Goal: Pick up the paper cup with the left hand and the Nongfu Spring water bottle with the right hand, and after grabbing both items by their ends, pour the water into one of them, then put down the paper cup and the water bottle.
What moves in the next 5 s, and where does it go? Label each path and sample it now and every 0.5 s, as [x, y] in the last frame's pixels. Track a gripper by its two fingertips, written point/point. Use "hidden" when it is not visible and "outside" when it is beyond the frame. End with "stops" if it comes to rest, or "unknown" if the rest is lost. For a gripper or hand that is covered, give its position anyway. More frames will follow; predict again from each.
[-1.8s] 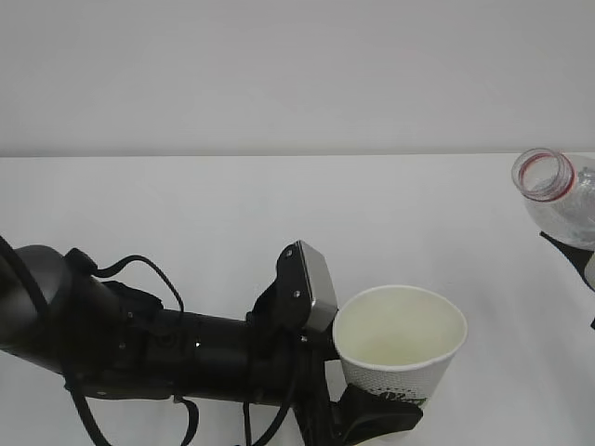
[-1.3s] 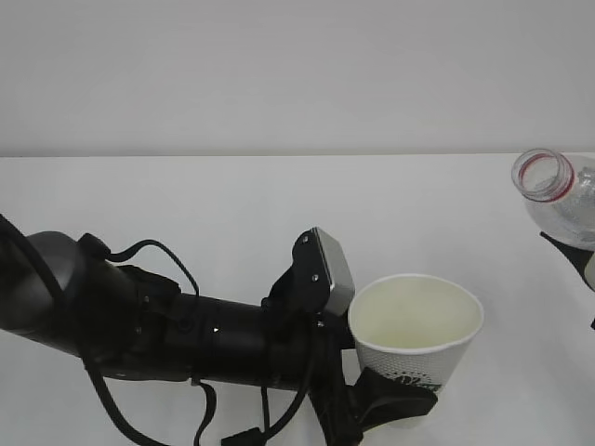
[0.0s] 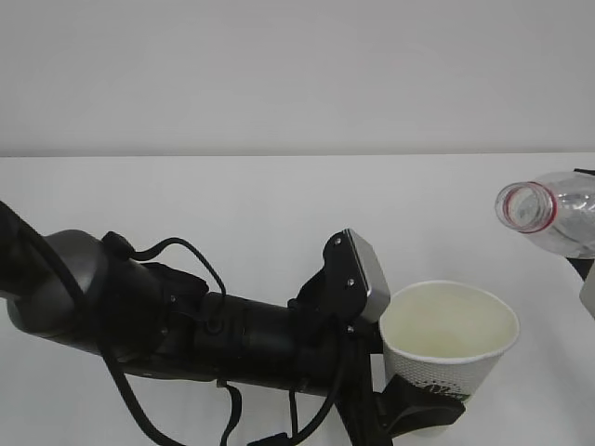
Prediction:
robot's right gripper: [549, 228]/[572, 175] [549, 220]/[567, 166] [552, 218]/[569, 164] [557, 220]/[573, 166] [559, 223]/[573, 169] [562, 215]/[577, 161] [565, 207]/[580, 153] [569, 199]/[585, 145] [574, 195]/[589, 142] stops

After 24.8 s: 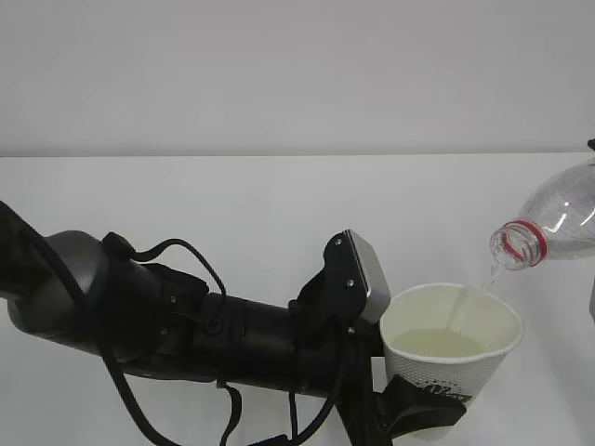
white paper cup: [448, 353] [447, 354] [446, 354] [446, 354] [446, 354] [447, 354] [448, 353] [449, 348] [450, 340] [449, 326] [446, 310]
clear plastic water bottle with red neck ring: [562, 216] [562, 216] [562, 216] [563, 215] [563, 215] [564, 214] [564, 213] [566, 204] [568, 192] [571, 179] [578, 159]
robot's left gripper: [441, 359]/[465, 413] [439, 360]/[463, 413] [439, 360]/[463, 413] [439, 360]/[463, 414] [439, 360]/[463, 414] [439, 360]/[463, 414] [442, 359]/[466, 413] [441, 352]/[467, 404] [443, 349]/[469, 401] [446, 324]/[477, 371] [446, 317]/[477, 363]
robot's right gripper: [581, 195]/[590, 143] [581, 195]/[590, 143] [581, 195]/[590, 142] [583, 194]/[591, 141] [584, 193]/[592, 141] [585, 192]/[593, 140] [585, 192]/[593, 140] [585, 191]/outside [580, 192]/outside [575, 185]/outside [573, 184]/outside

